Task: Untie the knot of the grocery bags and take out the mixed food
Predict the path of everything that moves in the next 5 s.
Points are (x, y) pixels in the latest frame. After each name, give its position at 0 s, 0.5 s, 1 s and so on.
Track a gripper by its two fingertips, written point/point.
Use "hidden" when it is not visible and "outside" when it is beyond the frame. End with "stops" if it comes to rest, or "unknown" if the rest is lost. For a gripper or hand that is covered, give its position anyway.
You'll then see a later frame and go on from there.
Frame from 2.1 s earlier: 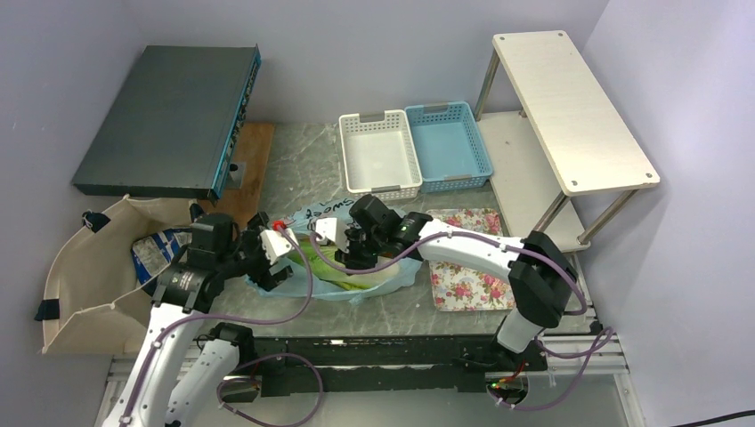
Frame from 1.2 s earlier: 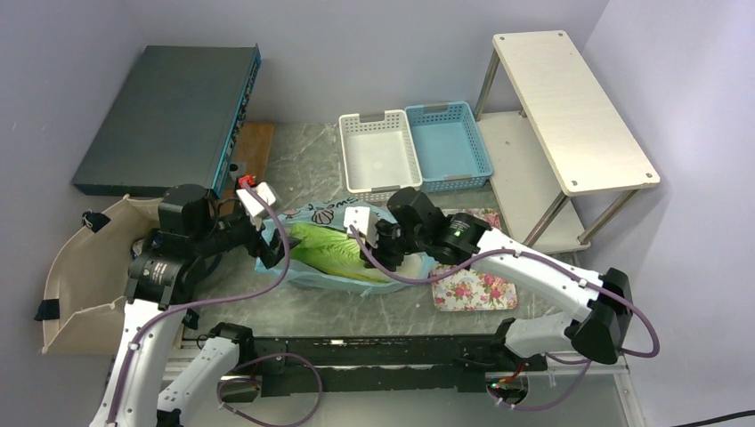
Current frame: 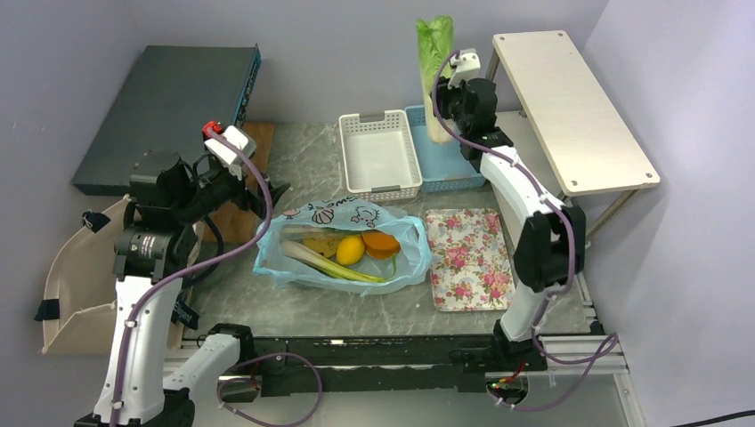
light blue plastic grocery bag: (342, 247) (342, 247) (342, 247) (342, 247) (342, 248) (342, 249) (342, 250) (342, 249) (338, 247) (327, 242) (330, 243)
long napa cabbage: (436, 79) (442, 103) (446, 116) (449, 127) stops
celery bunch: (332, 264) (332, 264) (332, 264) (332, 264) (332, 265) (332, 265) (333, 265) (332, 265) (330, 259) (325, 244) (327, 242)
robot's left gripper: (257, 154)/(289, 182) (257, 165)/(288, 191) (258, 171)/(288, 196) (256, 174)/(287, 198) (270, 213)/(291, 246) (273, 263)/(279, 294) (272, 271)/(275, 301) (272, 265)/(277, 295) stops
robot's right gripper: (433, 93)/(448, 90) (441, 113)/(455, 109) (455, 130)/(468, 127) (445, 121)/(475, 115) (369, 177)/(379, 150) (373, 278)/(372, 267) (349, 268)/(349, 255) (352, 277)/(354, 262) (355, 288)/(357, 270) (345, 260)/(345, 257) (361, 262)/(361, 259)

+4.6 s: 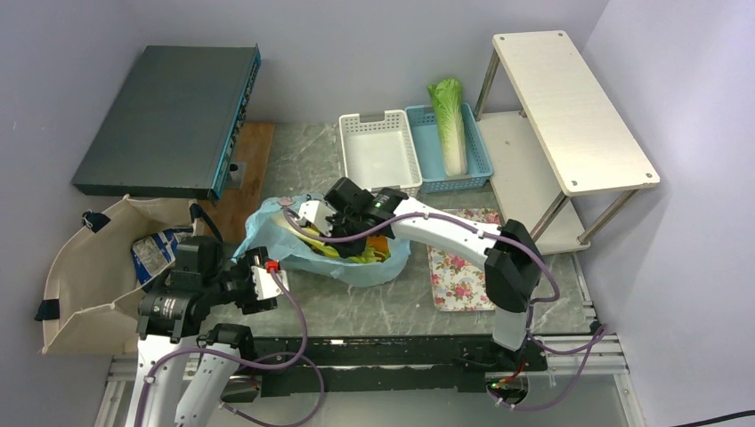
celery bunch: (322, 242) (328, 242) (335, 242) (314, 224) (303, 205) (338, 207) (357, 219) (352, 183) (346, 114) (350, 72) (362, 64)
robot's left gripper: (274, 262)/(280, 292) (272, 265)/(278, 295) (273, 259)/(282, 291) (267, 201)/(286, 248) (239, 151)/(271, 193) (288, 186)/(302, 220) (323, 236)/(327, 253) (332, 243)/(332, 249) (336, 160)/(338, 169) (339, 145)/(342, 156) (318, 133)/(334, 158)
robot's right gripper: (343, 255)/(344, 252) (362, 260)/(362, 256) (385, 259)/(385, 255) (356, 252)/(356, 248) (337, 207)/(337, 202) (380, 182)/(379, 178) (385, 198)/(383, 195) (388, 186)/(390, 150) (382, 124)/(412, 94) (332, 125)/(350, 109) (356, 95)/(357, 94)

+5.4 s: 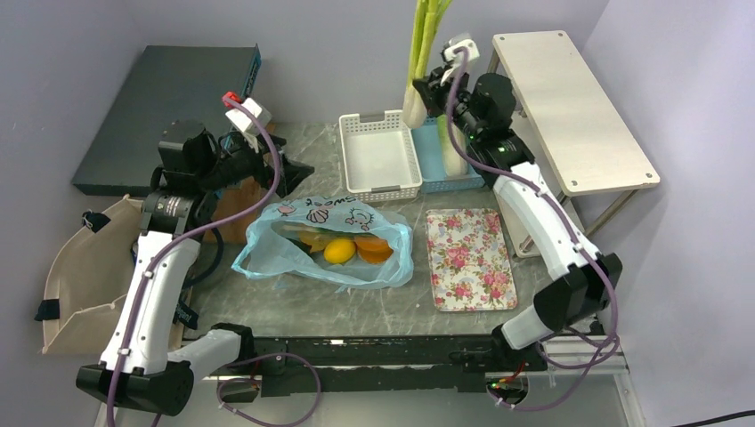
celery bunch: (423, 47) (425, 88) (429, 117) (421, 121) stops
plastic-wrapped green onions: (328, 235) (328, 235) (328, 235) (328, 235) (329, 235) (331, 237) (332, 244) (341, 228) (350, 167) (347, 123) (360, 109)
robot's left gripper: (288, 142)/(313, 167) (280, 162)/(306, 188) (285, 182)/(307, 211) (317, 245)/(317, 260) (336, 239)/(334, 256) (347, 225)/(345, 246) (339, 240)/(339, 240) (339, 234)/(339, 234) (342, 144)/(342, 144) (343, 123)/(343, 123) (338, 114)/(340, 118)
robot's right gripper: (417, 80)/(418, 79) (435, 121)/(437, 120) (429, 136)/(433, 135) (418, 135)/(440, 127) (382, 209)/(398, 187) (384, 234)/(398, 215) (396, 220)/(398, 217) (391, 222)/(401, 210) (381, 164)/(403, 139) (347, 166)/(357, 152) (350, 156)/(351, 155)

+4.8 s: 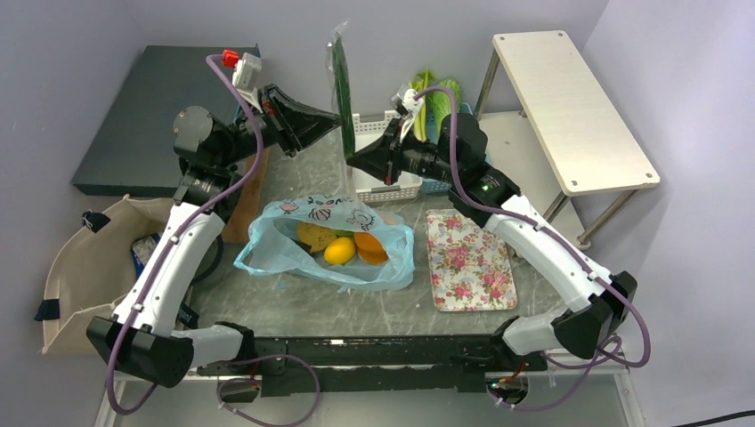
plastic-wrapped green onions: (343, 116) (387, 97) (434, 95) (440, 103) (433, 110) (427, 116) stops
robot's left gripper: (342, 119)/(342, 119) (329, 109)/(344, 127) (317, 129)/(338, 150) (307, 160)/(329, 186) (306, 218)/(311, 248) (314, 259)/(313, 269) (313, 285)/(310, 293) (318, 295)/(313, 308) (334, 235)/(336, 250) (330, 209)/(335, 228) (305, 274)/(303, 285)
robot's right gripper: (349, 158)/(349, 157) (381, 136)/(381, 136) (447, 110)/(448, 110) (439, 131)/(440, 131) (428, 135)/(449, 132) (378, 196)/(393, 174) (377, 248)/(388, 222) (388, 258)/(397, 232) (385, 247)/(396, 220) (396, 211)/(397, 210) (390, 229)/(390, 229)

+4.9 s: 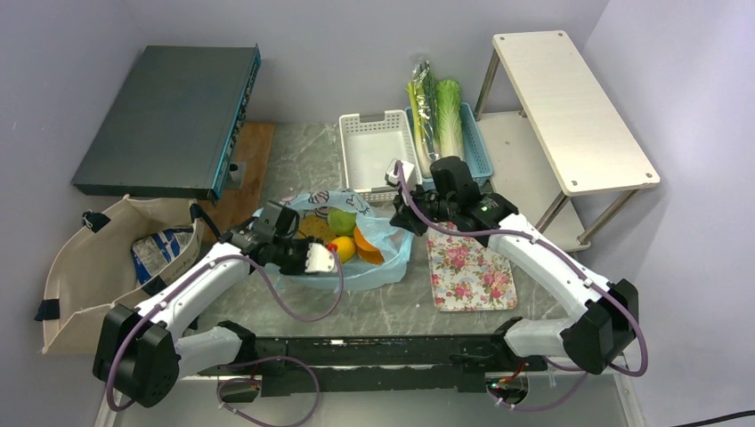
round green cabbage: (342, 222) (342, 225) (343, 224) (344, 222) (346, 218) (344, 220) (343, 235) (349, 224) (355, 200) (376, 182) (428, 138)
yellow lemon: (341, 249) (340, 250) (340, 250) (339, 250) (338, 251) (334, 256) stops
robot's left gripper: (313, 258)/(311, 269) (309, 295)/(305, 307) (317, 271)/(315, 286) (338, 220)/(337, 247) (352, 208)/(351, 237) (347, 226)/(347, 227) (344, 242)/(344, 242) (341, 204)/(341, 204) (350, 194)/(351, 195) (345, 173)/(352, 202) (320, 158)/(340, 190)
robot's right gripper: (390, 222)/(391, 222) (388, 242)/(388, 242) (387, 241)/(388, 240) (397, 214)/(398, 213) (396, 226)/(396, 226) (396, 227)/(396, 227) (392, 224)/(395, 219) (371, 196)/(389, 160) (359, 225)/(366, 183) (364, 196)/(364, 193) (439, 140)/(442, 138)

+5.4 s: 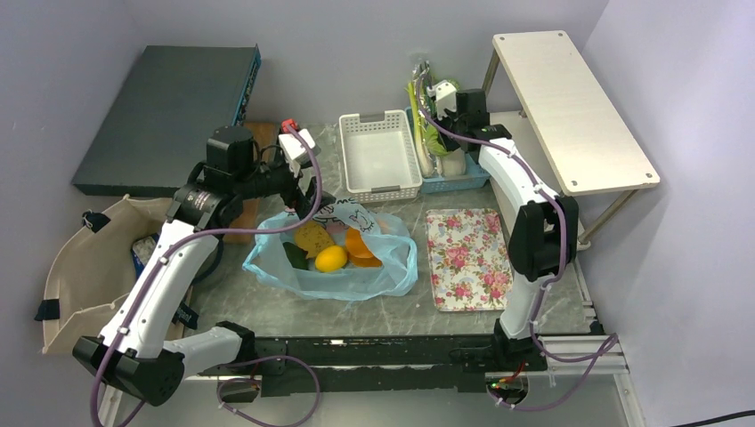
round green cabbage: (440, 139) (438, 158) stops
orange bread loaf piece: (363, 247) (363, 247) (363, 247) (363, 247) (363, 246) (363, 239) (362, 228) (359, 215) (357, 202) (367, 189) (367, 191)
robot's left gripper: (317, 165)/(336, 198) (315, 180)/(330, 216) (319, 209)/(323, 247) (347, 253)/(345, 267) (359, 248)/(355, 265) (366, 248)/(362, 261) (359, 248)/(359, 248) (337, 250)/(337, 250) (343, 197)/(343, 197) (346, 183)/(346, 183) (347, 186)/(347, 186)
robot's right gripper: (442, 140)/(446, 137) (430, 159)/(452, 147) (425, 163)/(450, 147) (395, 206)/(412, 178) (397, 243)/(402, 234) (408, 223)/(408, 222) (410, 225)/(411, 224) (413, 224)/(414, 223) (405, 216)/(425, 190) (396, 206)/(417, 166) (375, 200)/(385, 174)

